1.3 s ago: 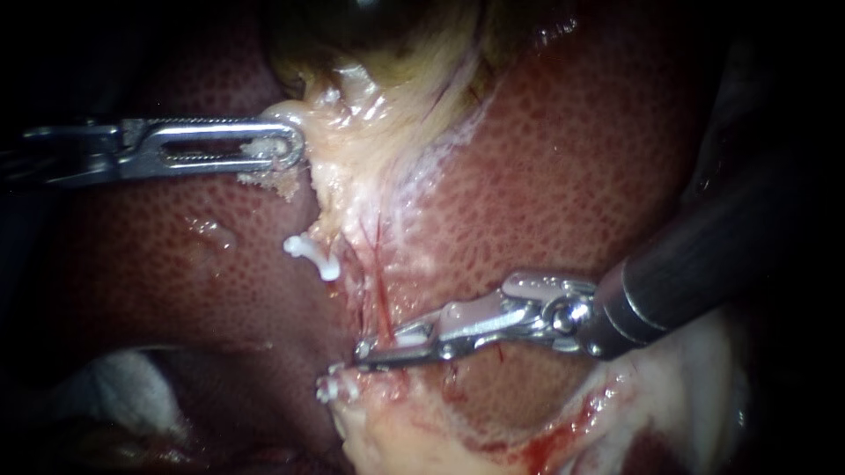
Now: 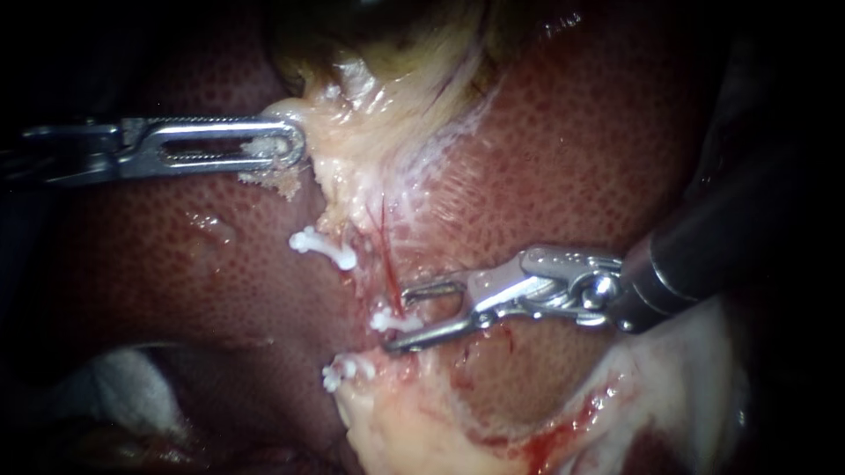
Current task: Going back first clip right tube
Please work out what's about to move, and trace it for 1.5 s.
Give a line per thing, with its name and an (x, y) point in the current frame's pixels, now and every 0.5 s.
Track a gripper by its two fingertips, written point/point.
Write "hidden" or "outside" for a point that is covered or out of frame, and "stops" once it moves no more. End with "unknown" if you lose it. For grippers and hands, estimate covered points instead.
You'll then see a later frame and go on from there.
white surgical clip: (397, 321) (403, 327) (408, 328) (413, 328)
white surgical clip: (323, 247) (325, 249) (337, 253) (349, 256)
left gripper: (304, 142)/(297, 132) (305, 144)/(298, 133) (317, 153)/(310, 142) (328, 161)/(321, 151)
right gripper: (403, 294)/(384, 347) (426, 303)/(421, 360) (463, 271)/(461, 336) (499, 239)/(501, 312)

